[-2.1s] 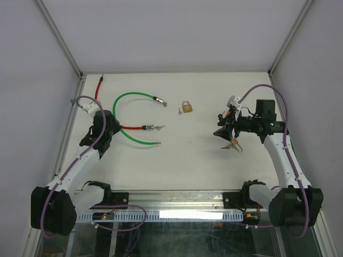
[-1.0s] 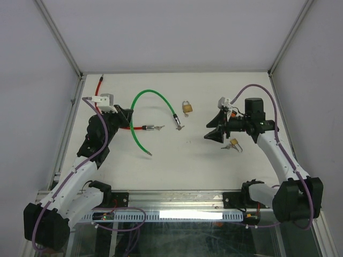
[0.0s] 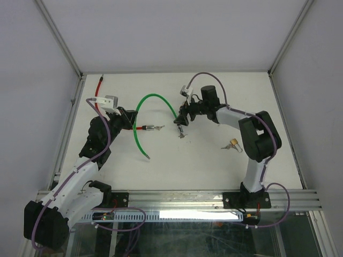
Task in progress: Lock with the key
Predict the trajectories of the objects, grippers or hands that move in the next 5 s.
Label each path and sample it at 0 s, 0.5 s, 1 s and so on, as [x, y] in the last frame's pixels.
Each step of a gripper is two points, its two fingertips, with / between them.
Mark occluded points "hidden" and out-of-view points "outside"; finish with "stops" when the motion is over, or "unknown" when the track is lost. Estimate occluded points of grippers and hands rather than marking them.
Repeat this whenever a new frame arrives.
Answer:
green cable lock: [154, 120] [154, 122] [155, 126] [149, 139] [162, 130] [177, 124] [190, 119] [194, 108] [196, 101] [200, 98] [200, 98]
cable lock key: [182, 136] [183, 139] [185, 145] [163, 177] [166, 173] [162, 169] [157, 167] hidden hidden [144, 114] [142, 114]
robot's left gripper: [135, 111]/[137, 111] [136, 112]/[138, 112] [137, 112]/[139, 112] [137, 111]/[138, 111] [125, 111]/[138, 113] [145, 122]/[149, 130] [165, 133]/[165, 143] [171, 133]/[175, 135] [171, 127]/[176, 128] [172, 131]/[180, 133] [163, 125]/[169, 124]
robot's right gripper: [174, 121]/[179, 112] [157, 106]/[158, 91] [145, 118]/[141, 105] [144, 115]/[143, 114] [159, 107]/[158, 106] [189, 110]/[190, 109] [205, 101]/[206, 101] [212, 99]/[213, 99] [213, 99]/[214, 99] [218, 98]/[219, 99] [218, 98]/[218, 98]

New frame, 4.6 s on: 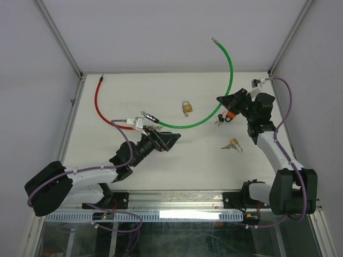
green cable lock: [200, 98] [200, 98] [199, 98] [195, 97] [188, 108] [185, 117] [182, 120] [180, 123] [178, 125] [176, 128] [176, 130]
cable lock key: [144, 114] [142, 114] [141, 113] [138, 109] [143, 107] [153, 106] [155, 108] [155, 108] [156, 108] [157, 109] [161, 112]
robot's left gripper: [171, 132]/[179, 133] [165, 124]/[169, 124] [167, 121]/[169, 121] [165, 118]/[166, 118] [162, 119]/[164, 120] [165, 124]/[166, 125] [166, 127]/[167, 128] [165, 127]/[166, 129] [162, 126]/[163, 127] [163, 129]/[164, 130] [161, 129]/[162, 130]
robot's right gripper: [218, 98]/[219, 98] [217, 98]/[218, 98] [217, 99]/[217, 99] [214, 99]/[215, 99] [211, 99]/[212, 99] [207, 105]/[208, 104] [202, 108]/[203, 106] [198, 111]/[199, 109] [195, 114]/[197, 111] [193, 118]/[194, 116] [193, 126]/[194, 123]

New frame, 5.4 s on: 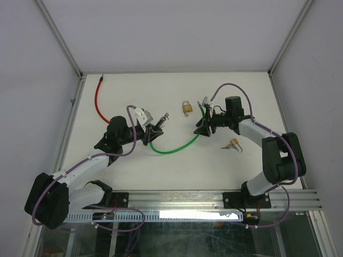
cable lock key: [167, 116] [166, 116] [168, 117] [171, 119] [172, 122] [172, 122] [172, 122] [172, 122] [172, 121] stops
robot's right gripper: [194, 132]/[196, 125] [203, 125]/[207, 111] [204, 125]/[204, 102] [174, 131]/[168, 116] [174, 129]/[170, 119] [173, 125]/[171, 121] [172, 124]/[171, 122] [172, 123]/[172, 122] [174, 129]/[173, 116] [203, 120]/[211, 102] [210, 118]/[220, 111]

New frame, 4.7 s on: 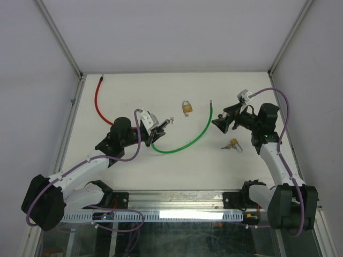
green cable lock: [181, 133] [182, 132] [181, 132] [177, 128] [172, 134] [169, 139] [167, 144] [167, 144] [167, 144] [167, 145] [168, 147]
cable lock key: [171, 119] [171, 119] [170, 119] [167, 115] [166, 110] [169, 112] [172, 114] [173, 114] [174, 114] [175, 114] [178, 115]
robot's left gripper: [164, 131]/[165, 133] [164, 130]/[165, 132] [164, 130]/[165, 132] [162, 127]/[163, 129] [160, 124]/[162, 126] [160, 123]/[162, 125] [162, 124]/[163, 126] [161, 122]/[163, 124] [162, 124]/[164, 125] stops
robot's right gripper: [212, 120]/[223, 109] [208, 120]/[216, 115] [205, 120]/[205, 120] [201, 112]/[202, 112] [193, 126]/[193, 126] [184, 138]/[184, 137] [182, 138]/[182, 138] [181, 139]/[181, 139] [181, 139]/[181, 139] [181, 140]/[182, 140] [182, 143]/[182, 143]

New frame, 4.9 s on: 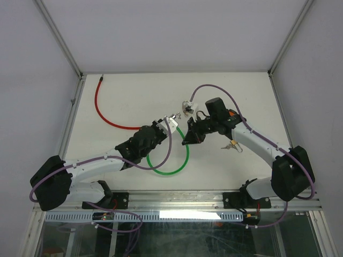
cable lock key: [178, 115] [178, 115] [177, 116] [176, 116] [176, 116] [177, 115] [178, 116] [172, 116] [174, 116] [178, 115] [173, 116]

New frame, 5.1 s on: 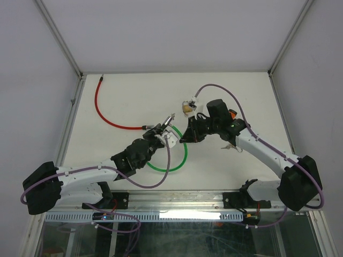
green cable lock: [166, 145] [167, 139] [166, 130] [165, 130] [164, 130] [165, 130] stops
cable lock key: [172, 116] [181, 117] [187, 114] [187, 115] [187, 114] [188, 115] [189, 116] [189, 117] [190, 118] [190, 119] [190, 121]
robot's left gripper: [162, 125]/[163, 127] [170, 126]/[171, 128] [174, 122]/[175, 124] [175, 123]/[176, 125] [175, 122]/[176, 124] [175, 123]/[176, 125] [176, 123]/[177, 126] [176, 124]/[177, 127] [177, 125]/[178, 127] [177, 126]/[178, 128] [177, 128]/[178, 130]
robot's right gripper: [181, 140]/[181, 139] [180, 137]/[181, 136] [182, 129]/[182, 128] [182, 131]/[183, 130] [183, 132]/[184, 130] [186, 132]/[188, 125] [196, 117]/[199, 107] [192, 113]/[194, 111] [191, 117]/[192, 116] [191, 118]/[191, 118] [190, 121]/[190, 121]

